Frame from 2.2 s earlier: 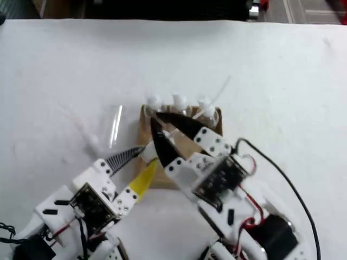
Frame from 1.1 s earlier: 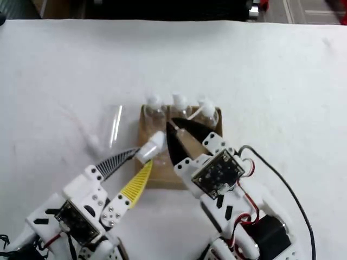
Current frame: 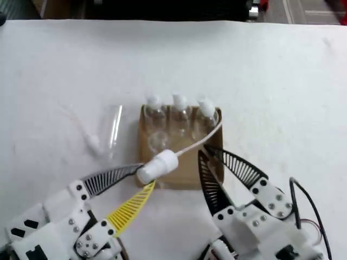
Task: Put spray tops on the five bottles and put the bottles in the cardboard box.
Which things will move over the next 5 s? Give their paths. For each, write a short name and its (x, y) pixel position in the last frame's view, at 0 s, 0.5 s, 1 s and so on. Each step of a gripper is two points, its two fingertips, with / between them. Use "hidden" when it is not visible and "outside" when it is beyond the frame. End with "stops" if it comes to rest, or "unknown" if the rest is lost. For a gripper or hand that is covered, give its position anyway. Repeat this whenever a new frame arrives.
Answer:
white spray top with tube: (164, 163) (164, 164) hidden hidden (64, 141) (66, 142) (68, 143) (68, 142) (68, 143) (68, 141) (59, 124)
left gripper: (144, 164)/(156, 180) (145, 165)/(156, 181) (146, 169)/(148, 175) (101, 160)/(108, 158) (55, 151)/(68, 140) (41, 149)/(56, 134) (48, 151)/(64, 136) (60, 151)/(76, 134) (63, 149)/(79, 134) (65, 147)/(76, 136) (55, 129)/(65, 121)
right gripper: (200, 150)/(204, 145) (180, 160)/(184, 155) (160, 159)/(164, 155) (180, 153)/(185, 149) (201, 147)/(205, 143) (208, 144)/(213, 141) stops

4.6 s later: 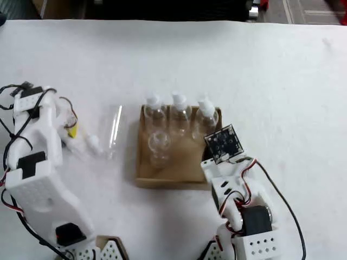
white spray top with tube: (68, 140) (56, 120) (57, 76) (72, 102) (59, 148) (107, 126) (143, 100) (149, 101) (153, 98) (157, 101) (157, 112)
left gripper: (65, 146)/(74, 137) (52, 125)/(63, 116) (51, 68)/(70, 68) (70, 86)/(90, 92) (53, 130)/(76, 140) (105, 111)/(121, 121) (137, 80)/(153, 87) (146, 86)/(160, 92) (150, 82)/(164, 89) (156, 87)/(170, 93) (157, 100)/(170, 106)
right gripper: (206, 145)/(211, 141) (206, 145)/(211, 141) (213, 142)/(219, 139) (218, 143)/(223, 140) (218, 141)/(223, 139) (217, 141)/(222, 139) (221, 135)/(226, 133) (222, 132)/(227, 131) stops

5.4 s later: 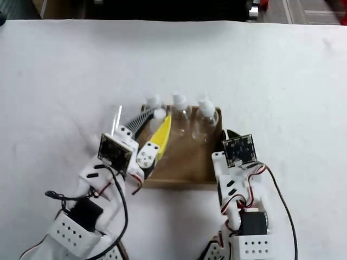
white spray top with tube: (158, 120) (159, 125) (159, 131) (159, 135) stops
left gripper: (158, 108)/(171, 114) (159, 112)/(171, 119) (159, 118)/(173, 126) (152, 119)/(174, 127) (140, 113)/(168, 120) (132, 113)/(160, 119) (130, 114)/(158, 119) (123, 112)/(151, 117) (105, 110)/(132, 111) (80, 102)/(107, 100) (76, 110)/(101, 112)

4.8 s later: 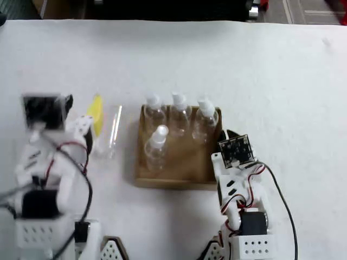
clear plastic bottle: (112, 131) (112, 131) (112, 131) (112, 131) (112, 130) (111, 130) (111, 129) (111, 128) (104, 120) (83, 101) (65, 91)
left gripper: (71, 95)/(98, 95) (84, 133)/(106, 138) (89, 144)/(113, 147) (95, 150)/(119, 152) (99, 149)/(120, 151) (100, 151)/(119, 154) (102, 152)/(118, 154) (103, 151)/(117, 154) (96, 143)/(109, 145) (74, 130)/(90, 132) (57, 129)/(77, 132)

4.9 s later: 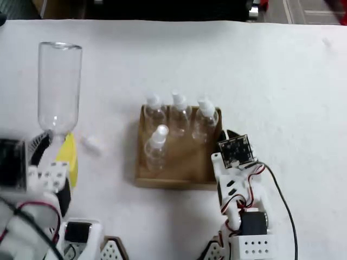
clear plastic bottle: (59, 91) (87, 91) (117, 87) (184, 130) (186, 143) (188, 149) (188, 149) (184, 150) (176, 149) (180, 156) (182, 161)
left gripper: (51, 131)/(72, 133) (80, 124)/(98, 132) (102, 116)/(119, 125) (148, 144)/(165, 160) (152, 154)/(166, 169) (155, 160)/(167, 175) (155, 162)/(166, 177) (154, 161)/(165, 176) (151, 156)/(163, 171) (154, 162)/(165, 178) (157, 163)/(169, 181)
right gripper: (223, 131)/(227, 129) (233, 122)/(237, 122) (239, 123)/(245, 119) (264, 182)/(272, 175) (221, 138)/(228, 133) (197, 110)/(202, 106) (200, 110)/(205, 107) (198, 119)/(203, 116) (193, 127)/(197, 124) (202, 133)/(206, 129) (206, 136)/(210, 133)

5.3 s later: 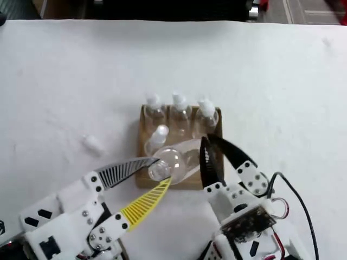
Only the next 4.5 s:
clear plastic bottle: (179, 161) (181, 161) (195, 143) (197, 151) (200, 158) (200, 160) (200, 161) stops
left gripper: (159, 159)/(172, 177) (183, 148)/(195, 166) (184, 115)/(198, 127) (191, 123)/(205, 133) (198, 131)/(212, 138) (199, 137)/(213, 145) (200, 143)/(214, 151) (199, 145)/(218, 159) stops
right gripper: (203, 136)/(208, 134) (201, 138)/(205, 134) (282, 122)/(287, 123) (281, 123)/(286, 125) (280, 125)/(284, 126) stops

